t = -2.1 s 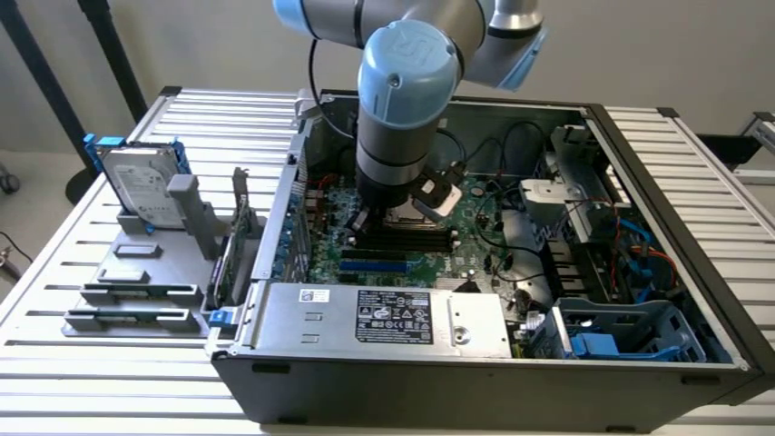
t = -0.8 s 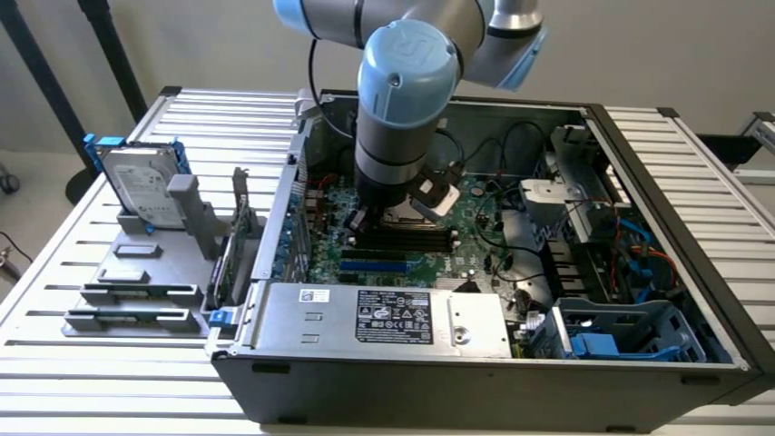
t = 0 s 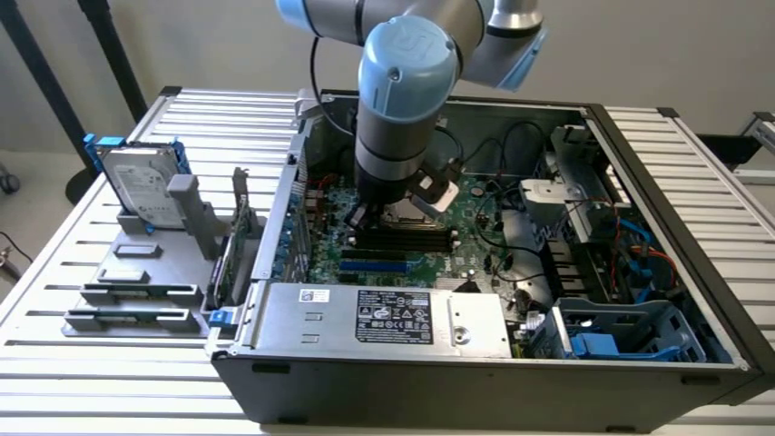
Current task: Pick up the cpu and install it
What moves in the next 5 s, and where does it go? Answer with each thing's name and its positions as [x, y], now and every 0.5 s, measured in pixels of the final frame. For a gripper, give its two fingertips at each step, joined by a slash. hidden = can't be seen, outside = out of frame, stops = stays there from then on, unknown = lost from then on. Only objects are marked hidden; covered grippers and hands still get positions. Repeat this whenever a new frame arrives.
gripper: [375, 220]/[375, 219] [375, 221]/[375, 221] [375, 216]/[375, 216] [375, 210]/[375, 210] [374, 205]/[375, 205] [374, 200]/[374, 200] stops

